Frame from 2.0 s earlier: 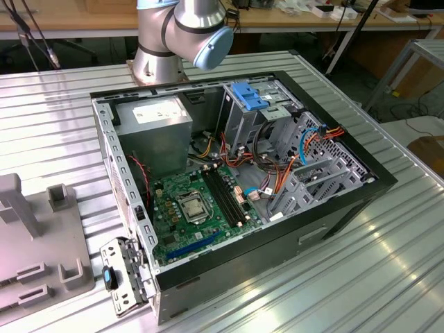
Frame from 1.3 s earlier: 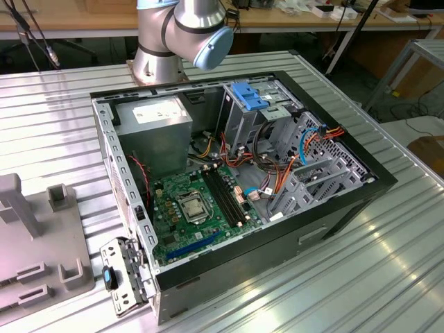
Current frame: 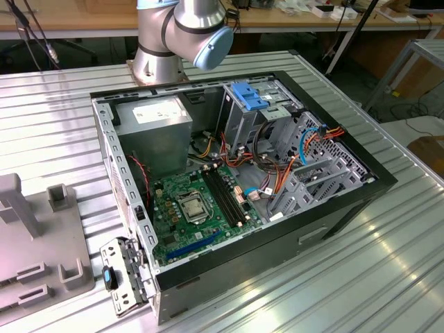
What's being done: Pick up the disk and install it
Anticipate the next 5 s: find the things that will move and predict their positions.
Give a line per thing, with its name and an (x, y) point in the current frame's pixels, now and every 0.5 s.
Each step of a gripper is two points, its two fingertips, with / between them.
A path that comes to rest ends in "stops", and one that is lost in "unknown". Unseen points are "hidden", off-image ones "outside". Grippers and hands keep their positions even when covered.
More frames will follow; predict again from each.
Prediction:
hard disk in blue caddy: hidden hidden hidden hidden hidden hidden hidden hidden hidden (24, 43) (49, 43)
gripper: outside outside outside outside outside outside outside outside outside outside outside/(14, 3)

